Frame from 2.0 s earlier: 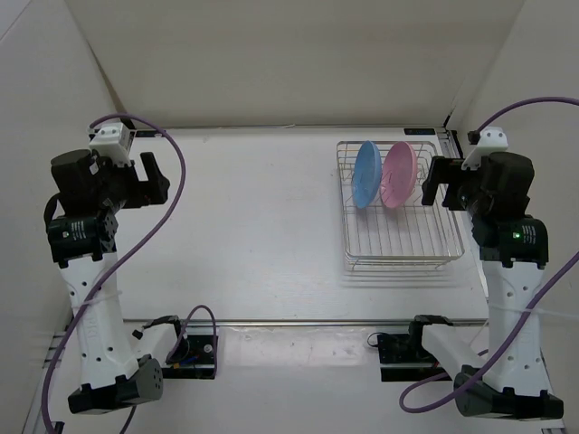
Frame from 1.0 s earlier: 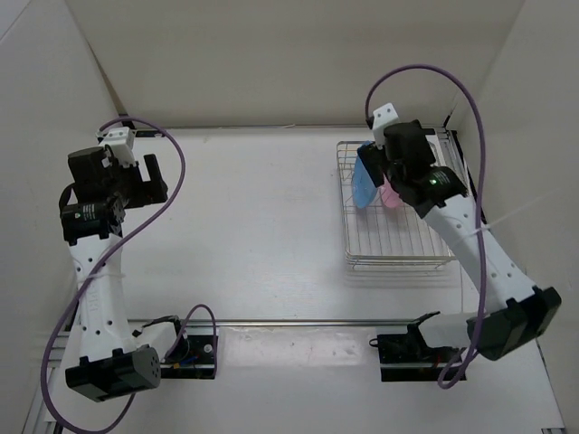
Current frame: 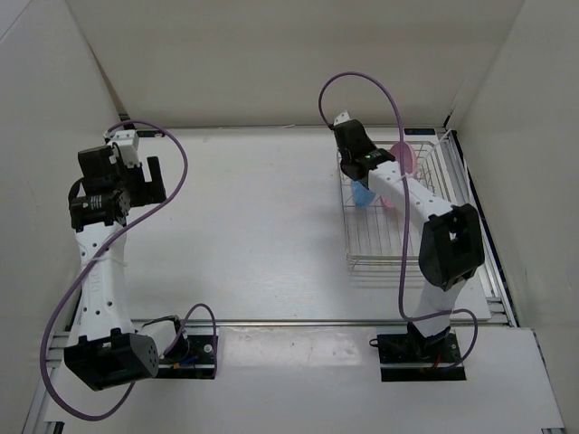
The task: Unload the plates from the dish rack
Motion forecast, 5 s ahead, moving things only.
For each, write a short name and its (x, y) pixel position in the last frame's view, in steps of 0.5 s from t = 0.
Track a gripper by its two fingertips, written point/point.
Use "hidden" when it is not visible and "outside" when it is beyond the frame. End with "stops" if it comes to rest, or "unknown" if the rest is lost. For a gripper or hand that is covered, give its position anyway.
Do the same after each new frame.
blue plate: (366, 174) (367, 171) (372, 160) (379, 144) (343, 183) (332, 191) (335, 189) (312, 179) (268, 163) (251, 200) (251, 194)
robot's left gripper: (129, 192)/(163, 189) (131, 194)/(164, 191) (131, 193)/(164, 191) (152, 172)/(183, 172) (254, 165)/(276, 178) (286, 168)/(303, 181) (304, 171)/(306, 172) (307, 172)/(307, 172) (236, 166)/(236, 166) (220, 209)/(220, 209) (212, 205)/(233, 196)
robot's right gripper: (375, 157)/(379, 154) (381, 148)/(381, 148) (386, 133)/(386, 133) (406, 108)/(406, 108) (363, 153)/(363, 153) (355, 160)/(355, 160) (360, 157)/(360, 157) (361, 159)/(362, 158) (358, 159)/(378, 149) (378, 152)/(403, 141) (390, 153)/(416, 140)

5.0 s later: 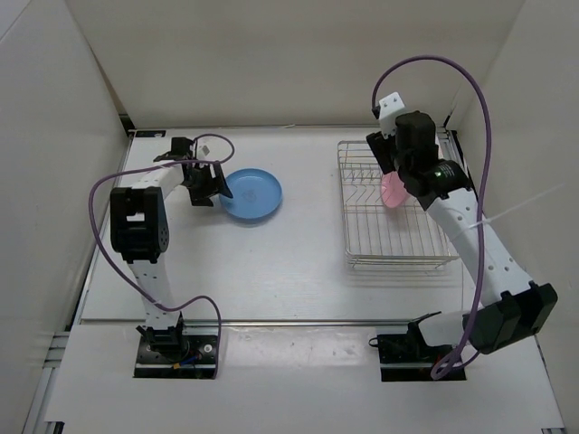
pink plate: (399, 175) (399, 175) (399, 175) (399, 175) (404, 155) (395, 139) (346, 186) (337, 192) (328, 190) (284, 171) (243, 169)
robot's left gripper: (213, 204)/(232, 196) (182, 186)/(207, 179) (132, 183)/(161, 177) (134, 187)/(162, 181) (137, 189)/(165, 183) (172, 176)/(198, 175) (261, 171)/(280, 182) (292, 184)/(308, 194) (304, 184)/(304, 184) (281, 183)/(281, 183) (213, 175)/(213, 175)
robot's right gripper: (389, 153)/(416, 140) (404, 149)/(423, 135) (415, 149)/(423, 143) (417, 150)/(417, 150) (424, 137)/(424, 137) (426, 116)/(426, 116) (372, 158)/(372, 158) (363, 164)/(363, 164) (362, 164)/(362, 164) (355, 173)/(380, 157) (368, 166)/(396, 152)

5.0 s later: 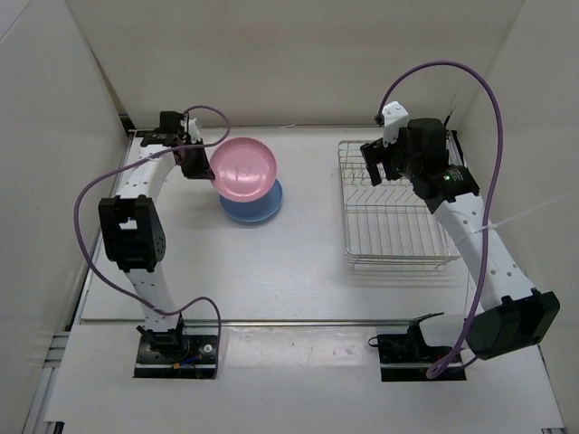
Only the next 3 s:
pink plate: (243, 169) (248, 182) (250, 190) (254, 193) stops
robot's left gripper: (214, 177)/(214, 177) (219, 192)/(220, 192) (222, 197)/(223, 197) (223, 199)/(233, 195) (219, 204)/(241, 198) (174, 191)/(199, 185) (130, 214)/(157, 204)
robot's right gripper: (368, 166)/(396, 152) (371, 165)/(399, 150) (371, 164)/(400, 149) (372, 164)/(401, 149) (371, 164)/(400, 149) (404, 166)/(438, 160) (452, 199)/(489, 205)

